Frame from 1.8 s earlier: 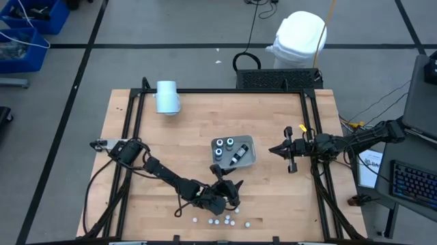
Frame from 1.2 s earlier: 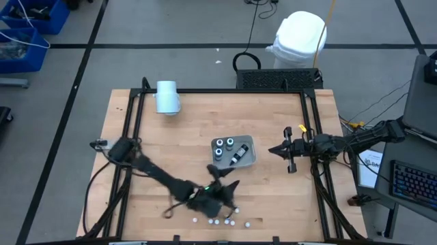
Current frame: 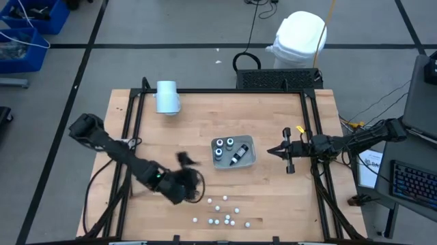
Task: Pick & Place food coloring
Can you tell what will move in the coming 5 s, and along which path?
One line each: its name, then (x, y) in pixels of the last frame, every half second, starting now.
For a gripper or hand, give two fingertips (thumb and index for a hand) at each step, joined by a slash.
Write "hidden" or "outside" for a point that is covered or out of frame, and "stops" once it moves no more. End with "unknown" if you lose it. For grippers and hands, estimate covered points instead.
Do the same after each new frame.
robot's left gripper: (205, 166)/(206, 181) (206, 164)/(204, 175) (193, 153)/(193, 154) (193, 149)/(193, 150) (194, 148)/(193, 150) (193, 150)/(193, 152) stops
robot's right gripper: (267, 151)/(267, 151) (268, 154)/(268, 154) (265, 152)/(265, 152) (253, 150)/(253, 150) (242, 155)/(239, 151) (242, 153)/(238, 146) (241, 157)/(237, 151) (240, 158)/(235, 151) (239, 152)/(236, 145) (241, 154)/(238, 148) (239, 159)/(236, 154)

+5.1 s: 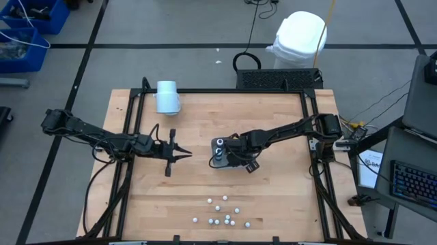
dark food coloring bottle with white cap: hidden hidden hidden hidden (233, 174) (225, 174) (220, 174) stops
robot's left gripper: (193, 154)/(193, 156) (193, 153)/(193, 156) (193, 153)/(193, 155) (193, 159)/(193, 161) (213, 167)/(214, 171) (217, 168)/(217, 184) (219, 168)/(219, 182) (221, 169)/(219, 183) (221, 170)/(221, 178) stops
robot's right gripper: (239, 159)/(236, 154) (239, 155)/(238, 152) (240, 152)/(238, 149) (239, 162)/(237, 157) (233, 173)/(231, 168) (225, 176)/(223, 171) (221, 174)/(220, 170) (222, 176)/(220, 171) (218, 176)/(217, 171) (218, 174)/(216, 169) (219, 175)/(216, 167)

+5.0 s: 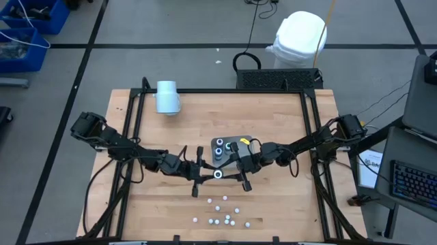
dark food coloring bottle with white cap: (218, 174) (219, 172) (219, 169) (222, 165) (227, 160) (232, 155) (233, 154) (229, 156) stops
robot's left gripper: (221, 171)/(221, 176) (222, 167)/(222, 172) (222, 165)/(222, 170) (222, 165)/(222, 170) (214, 156)/(216, 174) (204, 152)/(210, 170) stops
robot's right gripper: (219, 175)/(216, 167) (221, 174)/(218, 163) (218, 169)/(215, 158) (218, 168)/(216, 162) (225, 159)/(224, 154) (232, 151)/(232, 146) (229, 153)/(230, 148) (225, 156)/(225, 151) stops

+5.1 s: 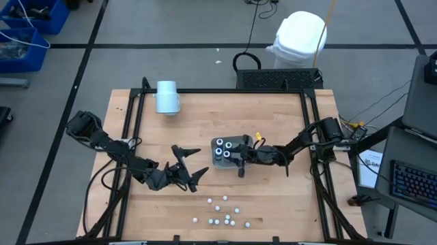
human hand: outside outside outside outside outside (396, 39)/(394, 44) (355, 35)/(355, 42) (323, 31)/(325, 39) (323, 22)/(326, 28) (328, 22)/(330, 29) (308, 12)/(313, 16)
robot's left gripper: (202, 149)/(209, 167) (202, 149)/(209, 167) (202, 149)/(209, 167) (202, 149)/(209, 167) (203, 150)/(210, 168) (203, 150)/(210, 168) (203, 143)/(212, 161) (214, 143)/(220, 163) (222, 169)/(225, 191) (220, 194)/(217, 214) (215, 197)/(214, 208)
robot's right gripper: (223, 156)/(224, 151) (223, 157)/(225, 150) (223, 158)/(224, 149) (234, 152)/(236, 143) (258, 149)/(258, 147) (269, 139)/(269, 139) (270, 139)/(270, 139) (269, 140)/(269, 140) stops

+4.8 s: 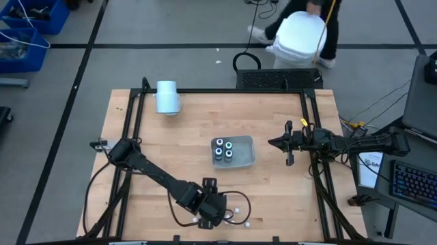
robot's left gripper: (218, 197)/(216, 210) (212, 193)/(211, 206) (212, 196)/(211, 207) (213, 197)/(212, 205) (212, 198)/(212, 205) (210, 199)/(210, 202) (223, 187)/(223, 190) (243, 147)/(244, 150) (245, 146)/(245, 149) (243, 149)/(243, 153) (243, 150)/(243, 154)

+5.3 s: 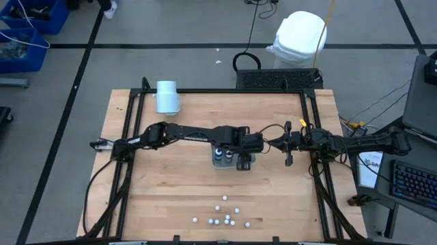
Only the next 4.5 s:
robot's left gripper: (250, 145)/(250, 155) (223, 132)/(224, 138) (198, 145)/(198, 145) (190, 152)/(190, 152) (187, 146)/(187, 146) stops
robot's right gripper: (267, 143)/(267, 143) (267, 144)/(267, 144) (267, 145)/(267, 145) (267, 145)/(267, 145) (266, 149)/(266, 149) (259, 177)/(258, 175) (255, 208)/(251, 197) (248, 231)/(243, 220) (250, 234)/(244, 223) (248, 228)/(245, 223)

